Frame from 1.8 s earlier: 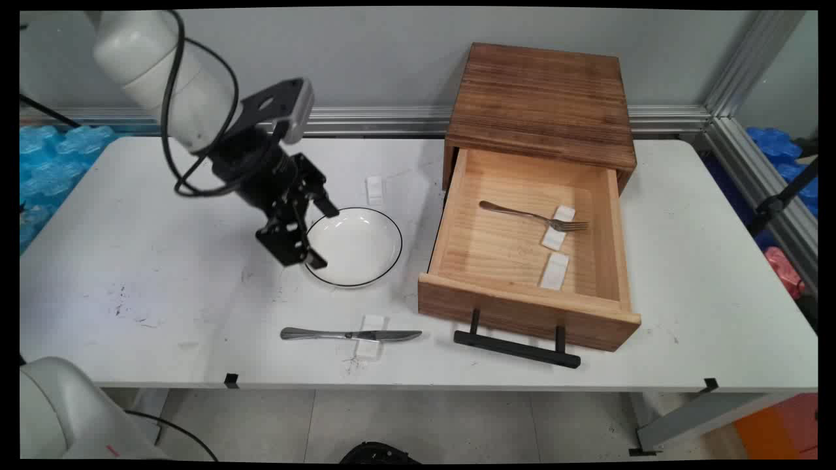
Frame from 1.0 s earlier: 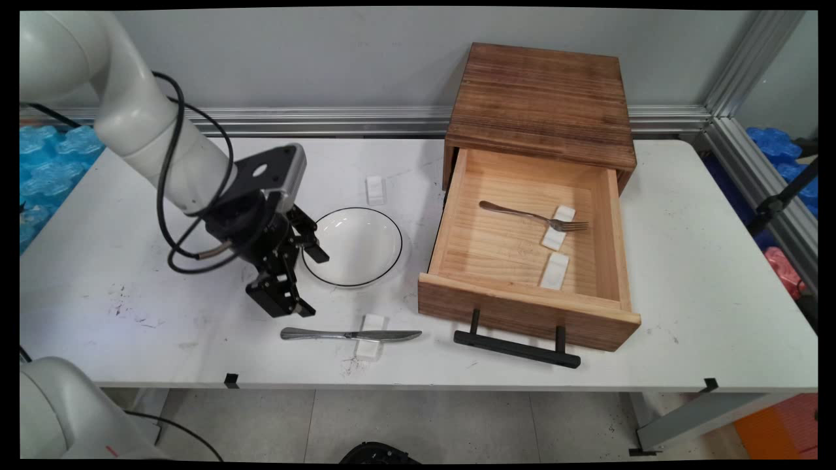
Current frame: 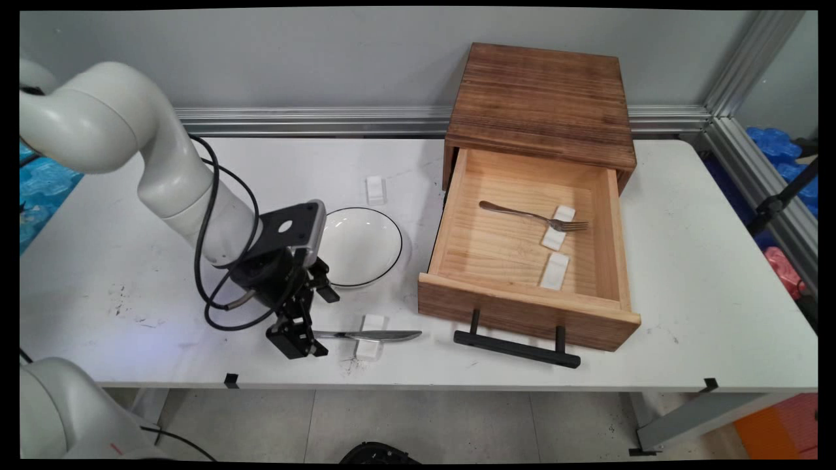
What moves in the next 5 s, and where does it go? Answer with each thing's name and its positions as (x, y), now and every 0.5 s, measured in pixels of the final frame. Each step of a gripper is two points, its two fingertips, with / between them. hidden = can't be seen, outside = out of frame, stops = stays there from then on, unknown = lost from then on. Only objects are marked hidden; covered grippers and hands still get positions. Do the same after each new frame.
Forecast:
black robot gripper: (324, 352)/(336, 299) (325, 357)/(338, 303) (324, 359)/(335, 305) (326, 359)/(336, 305) (328, 359)/(338, 305) (331, 358)/(340, 305) (333, 358)/(342, 304) (337, 350)/(343, 317) (340, 342)/(343, 330) (341, 341)/(345, 330) (330, 338)/(333, 328)

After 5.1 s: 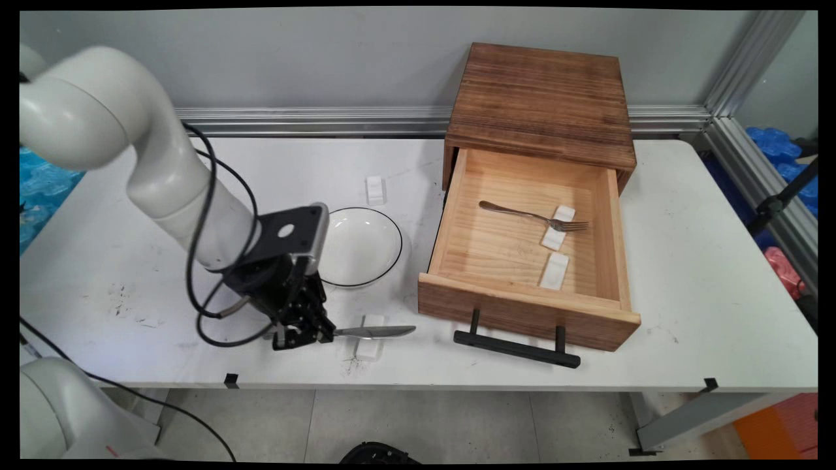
silver table knife: (340, 332) (338, 301) (352, 263) (391, 220) (434, 213) (476, 211) (509, 221) (527, 235) (532, 241) (532, 245) (532, 251)
black robot gripper: (328, 338)/(332, 328) (325, 307)/(329, 297) (339, 268)/(343, 258) (378, 227)/(382, 216) (420, 218)/(423, 209) (461, 216)/(464, 207) (493, 224)/(496, 215) (512, 238)/(515, 229) (518, 243)/(520, 234) (516, 248)/(519, 239) (517, 252)/(520, 243)

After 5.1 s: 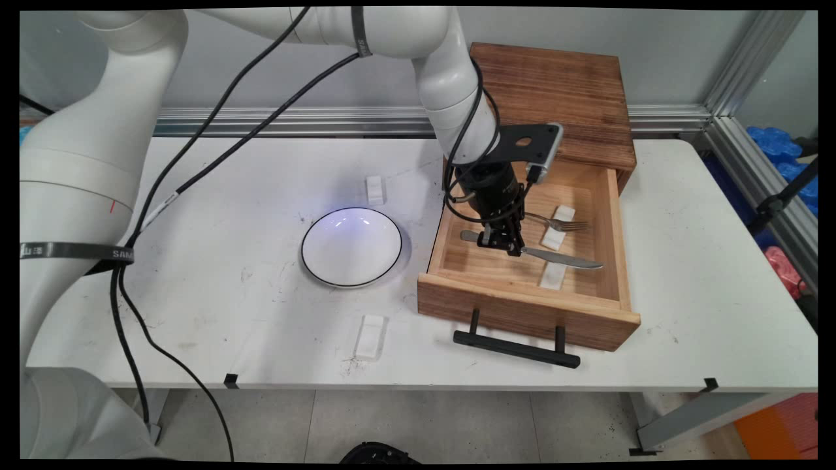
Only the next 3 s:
silver table knife: (532, 252) (529, 256) (526, 261) (526, 264) (526, 267) stops
black robot gripper: (517, 253)/(520, 244) (514, 259)/(517, 250) (512, 262)/(515, 255) (513, 266)/(516, 258) (512, 270)/(518, 256) (511, 275)/(519, 253) (509, 279)/(521, 251)

